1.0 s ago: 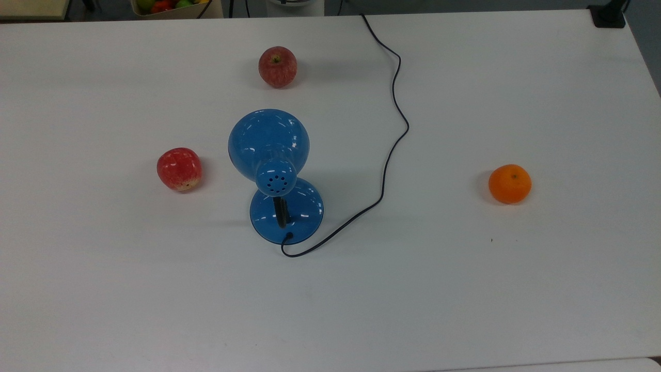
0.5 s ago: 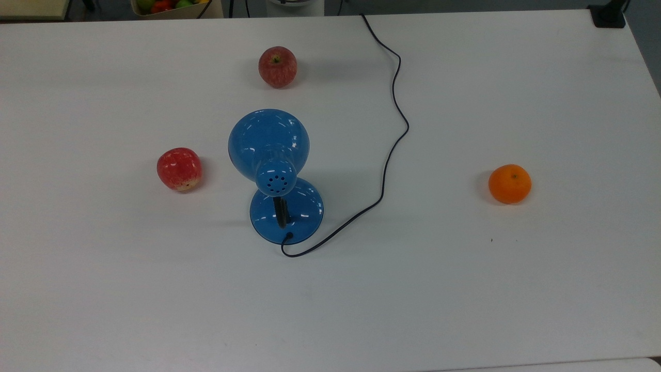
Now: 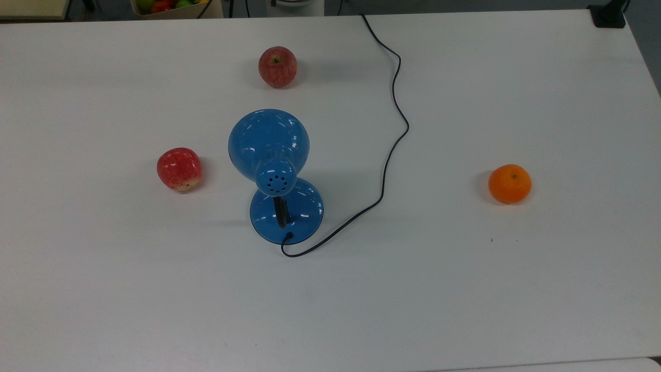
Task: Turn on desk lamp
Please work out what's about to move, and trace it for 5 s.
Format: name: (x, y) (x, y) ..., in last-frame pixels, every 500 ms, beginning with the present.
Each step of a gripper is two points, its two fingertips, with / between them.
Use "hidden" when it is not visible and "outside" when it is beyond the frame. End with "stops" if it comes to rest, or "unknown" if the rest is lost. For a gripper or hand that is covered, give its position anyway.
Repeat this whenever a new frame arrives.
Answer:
black robot gripper: outside (246, 7)/(251, 7) (248, 33)/(253, 33) (257, 76)/(261, 76) (267, 128)/(271, 128) (277, 168)/(281, 168) (281, 185)/(285, 185) (282, 192)/(286, 192) (282, 193)/(286, 193) (281, 194)/(285, 194) (277, 168)/(281, 168)

